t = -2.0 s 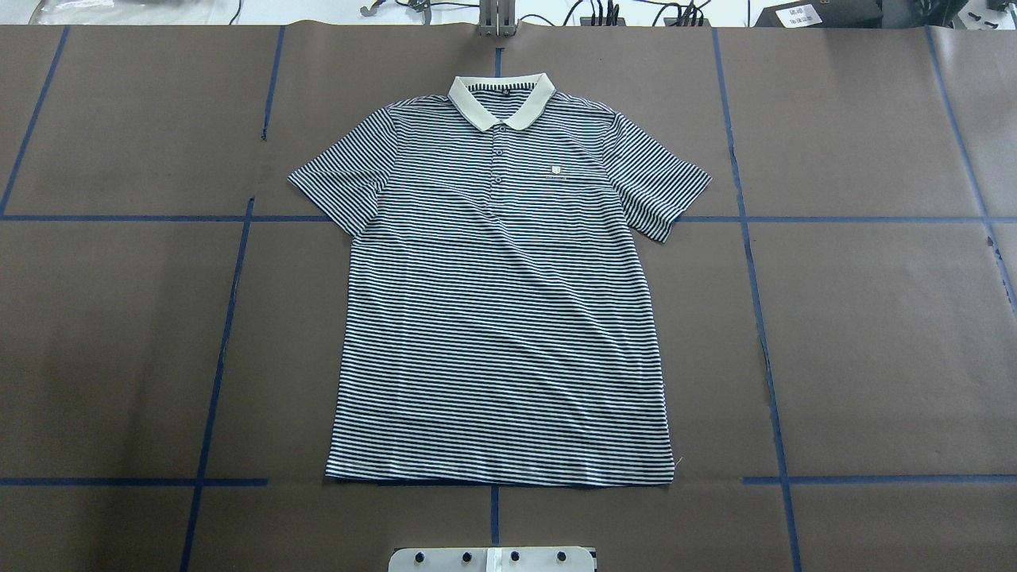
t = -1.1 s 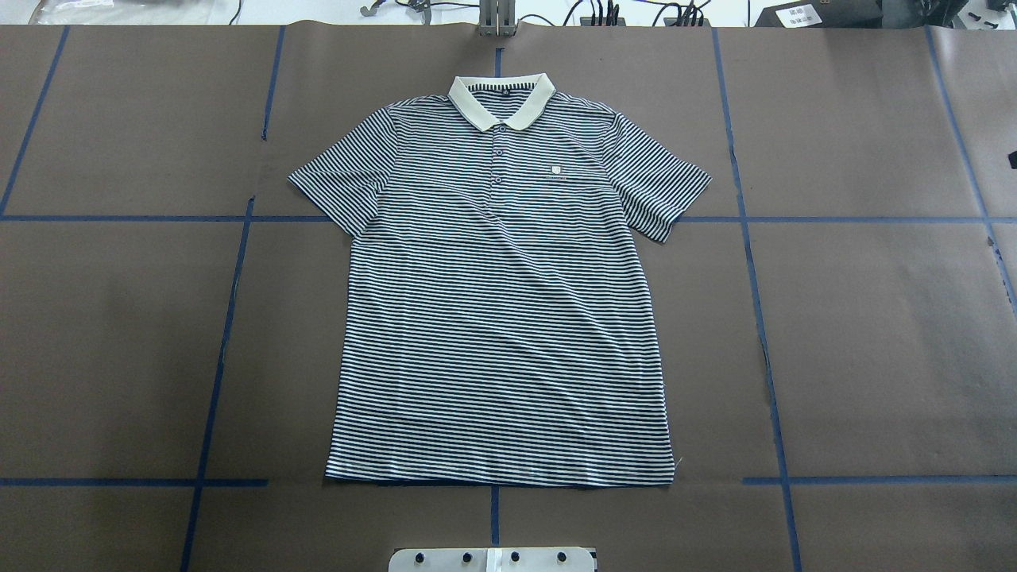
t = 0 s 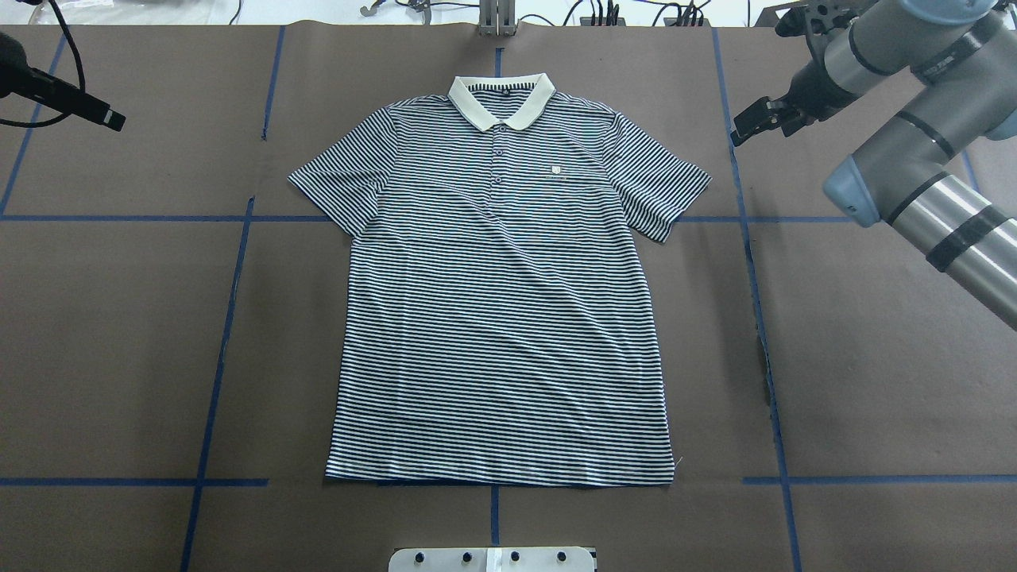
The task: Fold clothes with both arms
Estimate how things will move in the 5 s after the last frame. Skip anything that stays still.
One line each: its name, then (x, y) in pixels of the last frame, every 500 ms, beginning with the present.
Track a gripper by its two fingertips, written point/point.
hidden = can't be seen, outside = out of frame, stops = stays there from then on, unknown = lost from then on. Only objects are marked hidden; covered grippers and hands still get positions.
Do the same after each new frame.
robot's left gripper: (70, 102)/(119, 124) (87, 104)/(139, 122) (93, 106)/(146, 122) (94, 106)/(147, 122) (93, 106)/(146, 122) (93, 105)/(147, 121) (92, 106)/(145, 121) (91, 104)/(145, 121) (95, 101)/(148, 117) (104, 95)/(160, 109) (199, 141)/(257, 140)
robot's right gripper: (732, 141)/(778, 132) (679, 165)/(727, 157) (674, 180)/(721, 172) (678, 185)/(720, 177) (688, 181)/(698, 180) (679, 171)/(680, 171) (624, 168)/(626, 168) (553, 140)/(555, 140) (554, 133)/(557, 133) (526, 137)/(572, 134) (551, 142)/(609, 146)

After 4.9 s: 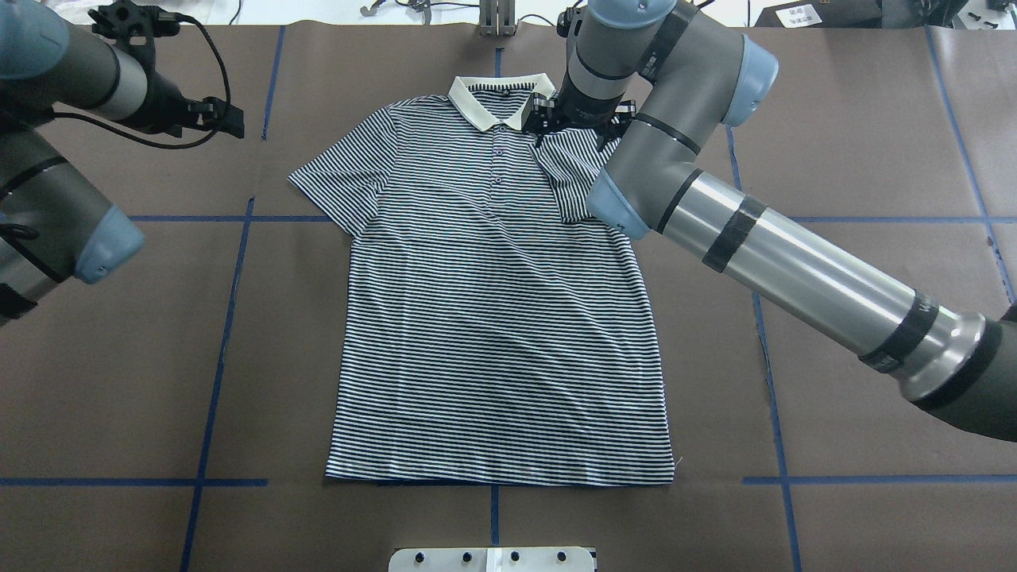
robot's left gripper: (181, 130)/(239, 132) (246, 172)/(301, 166) (265, 184)/(317, 177) (271, 183)/(321, 176) (277, 182)/(319, 176) (303, 176)/(310, 175) (334, 158)/(335, 158) (393, 146)/(394, 145) (442, 150)/(443, 149) (436, 154)/(473, 142) (399, 183)/(453, 167)
robot's right gripper: (539, 143)/(596, 146) (619, 141)/(678, 144) (671, 139)/(730, 140) (676, 139)/(734, 140) (676, 140)/(734, 141) (680, 142)/(738, 143) (685, 146)/(743, 147) (690, 151)/(747, 152) (691, 154)/(748, 155) (687, 158)/(744, 159) (674, 183)/(733, 187)

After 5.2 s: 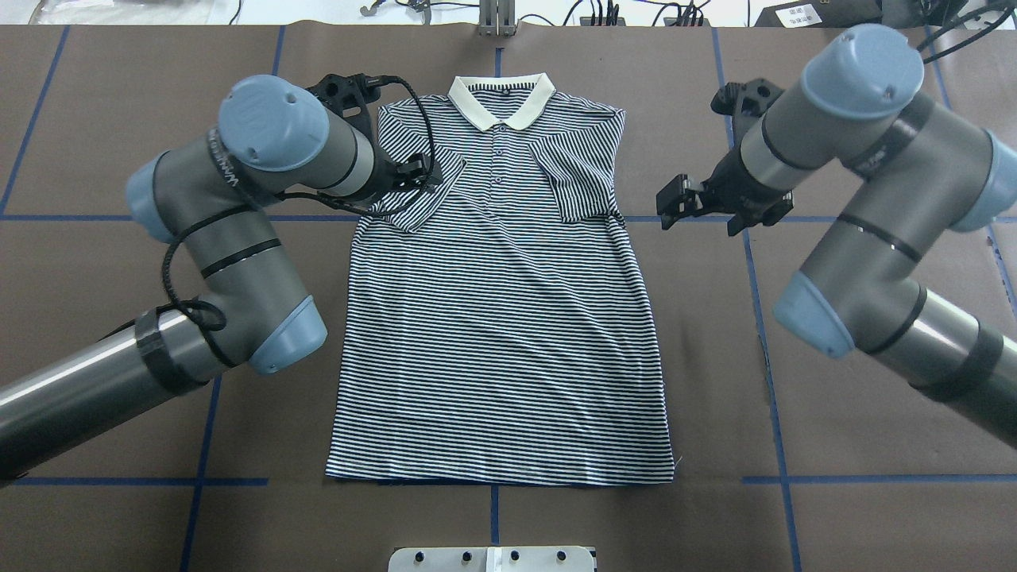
robot's left gripper: (374, 199)/(431, 186) (317, 230)/(380, 219) (313, 233)/(376, 222) (315, 233)/(378, 222) (316, 233)/(378, 222) (315, 233)/(378, 222) (316, 233)/(379, 222) (316, 232)/(379, 222) (316, 232)/(379, 221) (323, 252)/(385, 240) (341, 366)/(401, 343)
robot's right gripper: (665, 223)/(725, 229) (628, 374)/(691, 384) (634, 458)/(698, 467) (637, 469)/(700, 478) (639, 469)/(702, 477) (640, 462)/(702, 471) (642, 462)/(701, 470) (650, 467)/(687, 472) (666, 473)/(668, 473) (659, 466)/(661, 467) (642, 450)/(643, 450)

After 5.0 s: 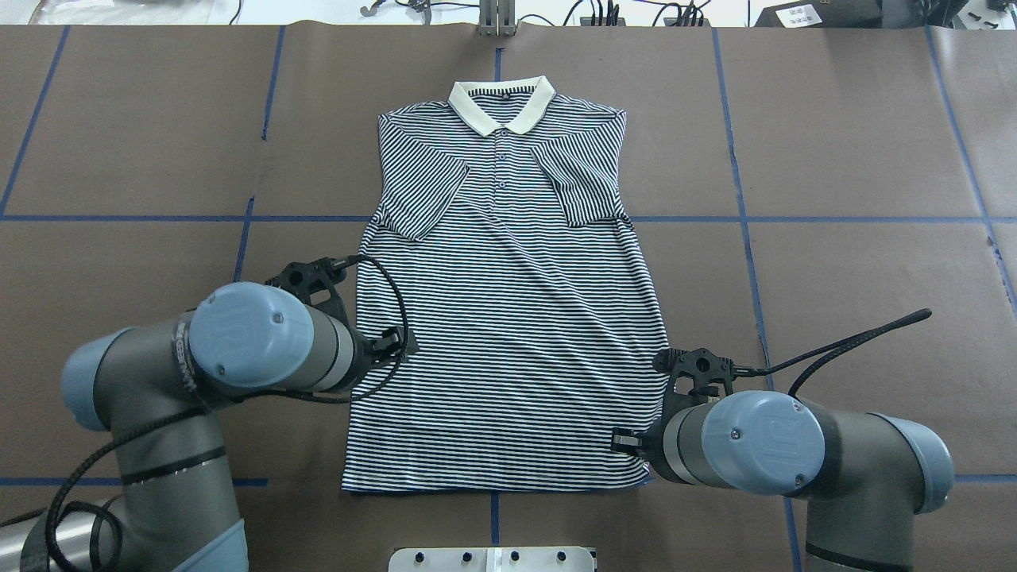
striped polo shirt: (507, 299) (505, 299) (505, 299) (505, 299) (505, 299) (505, 299) (505, 299) (505, 299) (505, 299) (502, 313) (504, 366)
robot's left gripper: (340, 376)/(401, 352) (324, 457)/(387, 427) (316, 486)/(376, 456) (321, 502)/(380, 474) (318, 492)/(375, 464) (325, 489)/(378, 463) (335, 484)/(378, 463) (357, 473)/(358, 472) (360, 468)/(361, 468) (360, 490)/(361, 489) outside
robot's right gripper: (640, 449)/(642, 450) (625, 444)/(627, 445) (619, 442)/(621, 443) (620, 442)/(621, 442) (620, 441)/(621, 442) (620, 440)/(621, 441) (619, 440)/(621, 441) (619, 440)/(621, 441) (618, 440)/(620, 441) (643, 475)/(645, 475) (683, 553)/(685, 553)

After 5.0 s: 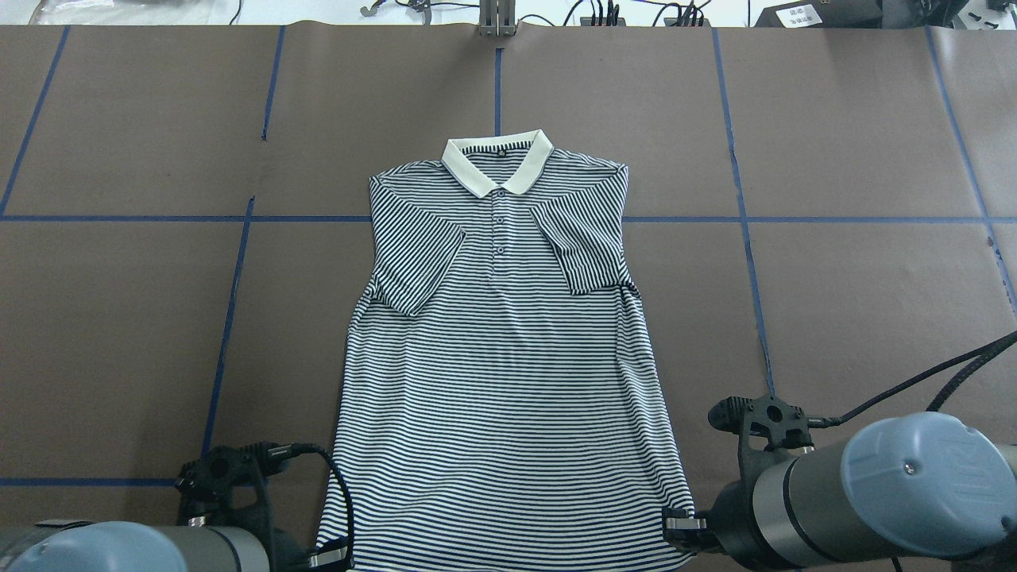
striped polo shirt: (504, 370) (498, 365) (497, 326) (497, 289) (496, 274) (495, 266) stops
robot's left gripper: outside (322, 531)/(324, 531) (301, 388)/(302, 388) (317, 297)/(318, 297) (327, 227)/(328, 227) (329, 213)/(330, 213) (325, 203)/(326, 202) (339, 194)/(340, 193) (335, 194)/(352, 188) (316, 198)/(367, 180) (319, 199)/(374, 179)
robot's right gripper: (683, 554)/(685, 554) (657, 482)/(659, 482) (656, 346)/(658, 346) (649, 265)/(651, 265) (628, 203)/(630, 203) (624, 174)/(625, 175) (622, 164)/(624, 164) (613, 159)/(614, 159) (605, 160)/(619, 163) (606, 174)/(655, 188) (639, 246)/(692, 262)

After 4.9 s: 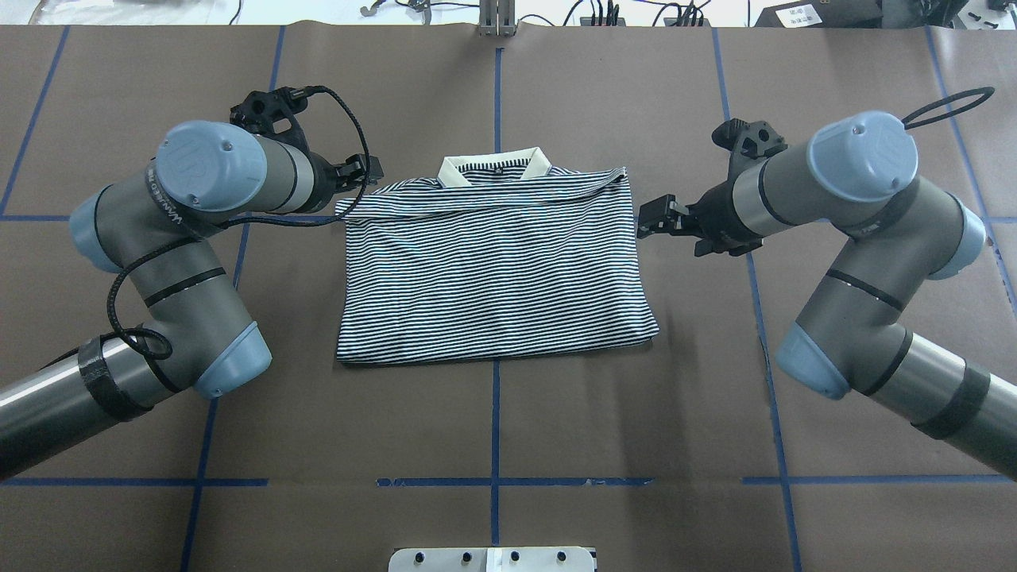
striped polo shirt: (494, 262) (494, 262) (494, 262) (494, 262) (493, 262) (499, 266) (525, 283) (570, 343) (586, 383) stops
robot's left gripper: (317, 199)/(371, 179) (327, 201)/(382, 182) (326, 202)/(381, 183) (326, 202)/(382, 182) (327, 201)/(383, 181) (331, 198)/(387, 178) (335, 197)/(391, 177) (341, 201)/(397, 181) (355, 240)/(413, 221) (381, 363)/(437, 336) (388, 422)/(442, 390)
robot's right gripper: (638, 232)/(691, 247) (623, 298)/(677, 309) (616, 319)/(669, 328) (618, 328)/(664, 335) (627, 334)/(648, 337) (648, 339)/(649, 339) (695, 395)/(697, 395) (708, 505)/(711, 505) (688, 519)/(727, 527) (664, 432)/(726, 453) (647, 387)/(707, 411)

